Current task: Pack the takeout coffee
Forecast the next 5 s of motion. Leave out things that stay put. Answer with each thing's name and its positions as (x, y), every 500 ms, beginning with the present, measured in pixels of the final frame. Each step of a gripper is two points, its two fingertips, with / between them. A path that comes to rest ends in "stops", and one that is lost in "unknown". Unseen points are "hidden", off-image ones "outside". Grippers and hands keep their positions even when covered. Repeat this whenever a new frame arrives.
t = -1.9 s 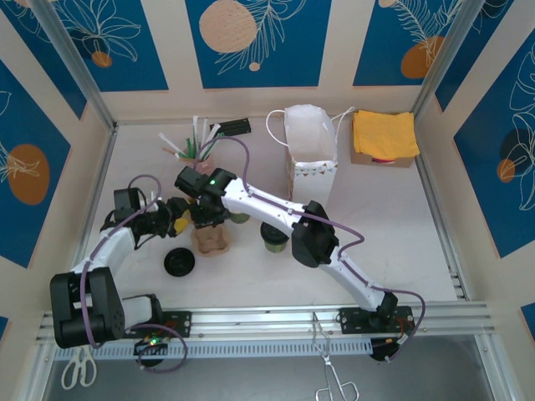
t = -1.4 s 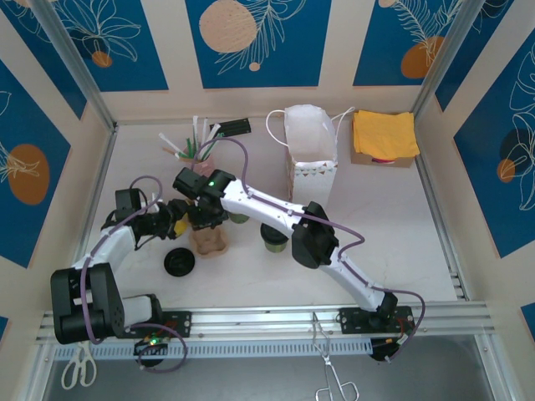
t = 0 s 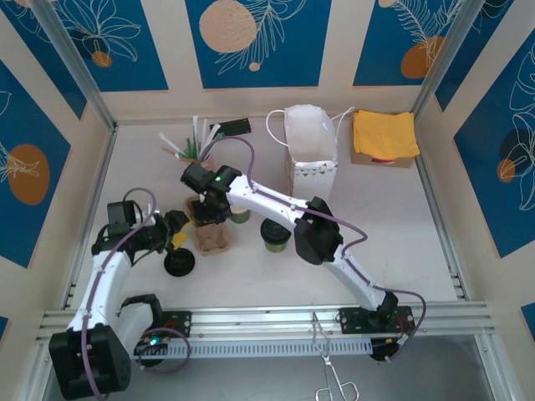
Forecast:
robot's left gripper: (187, 235)/(192, 221) (189, 245)/(194, 231) (195, 249)/(200, 236) (195, 245)/(200, 233) (194, 245)/(199, 233) (194, 245)/(198, 233) (194, 247)/(199, 234) stops

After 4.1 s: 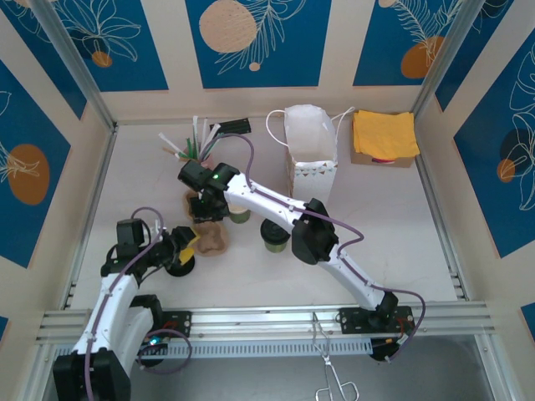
robot's left gripper: (194, 249)/(199, 236) (197, 246)/(202, 234) (193, 249)/(200, 237) (191, 251)/(199, 238) (190, 251)/(198, 239) (184, 243)/(195, 228) (176, 235)/(190, 219) (175, 226)/(187, 213) (176, 226)/(184, 218) (179, 219)/(185, 213) (181, 214)/(183, 212)

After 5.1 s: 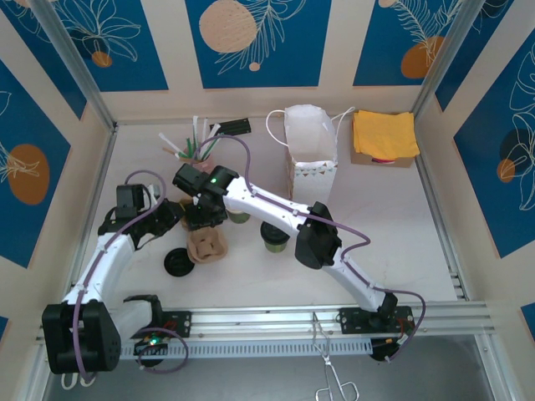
brown pulp cup carrier: (203, 230) (204, 229) (205, 229) (206, 228) (207, 228) (207, 227) (208, 227) (208, 227) (205, 226) (203, 224) (203, 210)
robot's left gripper: (182, 214)/(184, 212) (182, 214)/(184, 212) (182, 214)/(184, 212) (183, 214)/(184, 212) (183, 214)/(185, 212) (184, 213)/(186, 211) (185, 214)/(186, 212) (185, 214)/(186, 212) (184, 214)/(187, 211) (174, 213)/(188, 199) (141, 203)/(165, 183)

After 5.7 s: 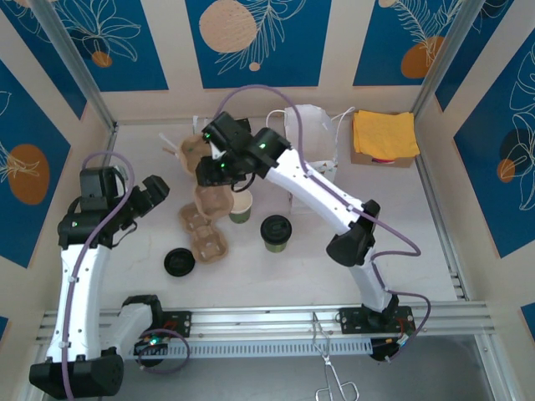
brown pulp cup carrier: (206, 177) (249, 129) (296, 109) (301, 117) (307, 126) (311, 135) (312, 143) (313, 152) (314, 160) (313, 165) hidden
white paper bag: (311, 160) (311, 160) (311, 160) (311, 160) (311, 160) (311, 161) (312, 164) (313, 167) (314, 171) stops
robot's left gripper: (137, 209)/(162, 188) (162, 206)/(183, 188) (188, 202)/(209, 188) (206, 203)/(229, 193) (204, 202)/(227, 192) (203, 204)/(226, 194) (201, 206)/(225, 196) stops
robot's right gripper: (203, 179)/(214, 178) (244, 132)/(256, 132) (292, 114)/(303, 114) (307, 112)/(318, 113) (305, 125)/(316, 125) (306, 140)/(317, 140) (307, 147)/(318, 147) (310, 160)/(320, 160) (310, 168)/(321, 167) (310, 174)/(320, 174) (309, 182)/(319, 181)

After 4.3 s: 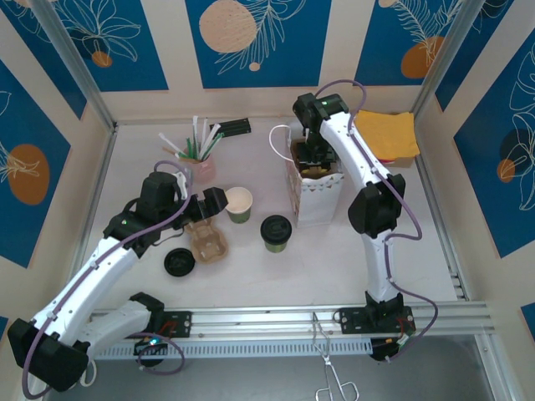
brown pulp cup carrier: (313, 165) hidden hidden hidden hidden hidden hidden (307, 185) hidden hidden (308, 184)
robot's right gripper: (309, 172)/(320, 171) (309, 179)/(320, 179) (308, 186)/(318, 185) (308, 192)/(318, 191) (306, 196)/(317, 195) (305, 197)/(316, 196) (304, 198)/(316, 197) (304, 197)/(319, 196) (302, 186)/(320, 185) (302, 176)/(320, 176) (303, 170)/(322, 169)

